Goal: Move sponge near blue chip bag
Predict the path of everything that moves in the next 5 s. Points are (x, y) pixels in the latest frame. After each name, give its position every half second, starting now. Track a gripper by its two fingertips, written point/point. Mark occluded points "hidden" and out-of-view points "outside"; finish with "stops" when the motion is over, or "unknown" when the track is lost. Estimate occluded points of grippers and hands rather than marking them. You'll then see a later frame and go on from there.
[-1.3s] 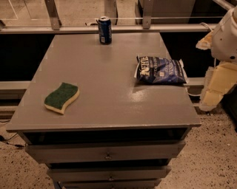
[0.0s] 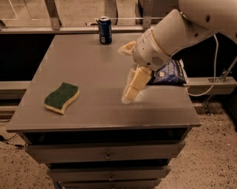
green and yellow sponge: (62, 98) (62, 98) (62, 98) (62, 98) (62, 98) (62, 98) (64, 95) (68, 91) (83, 82) (109, 76) (112, 78)
robot gripper: (126, 102)/(118, 51) (118, 100)/(111, 50) (94, 96)/(89, 48) (84, 100)/(75, 54) (74, 104)/(61, 59) (71, 103)/(61, 70) (72, 100)/(65, 75) (75, 95)/(70, 77) (90, 86)/(86, 70) (116, 81)/(113, 63) (118, 83)/(116, 66)

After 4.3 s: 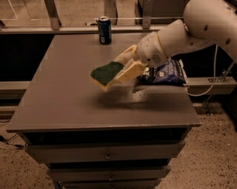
green and yellow sponge: (108, 75) (111, 78) (127, 78) (148, 78) (164, 76) (172, 78) (174, 81) (175, 86) (179, 96) stops
robot gripper: (116, 80)/(113, 62) (118, 82)/(115, 65) (133, 83)/(131, 66) (153, 83)/(153, 65) (169, 82)/(170, 63) (177, 85)/(178, 66) (178, 87)/(181, 68) (176, 91)/(184, 67) (176, 97)/(192, 60) (180, 101)/(200, 54) (193, 96)/(212, 48)

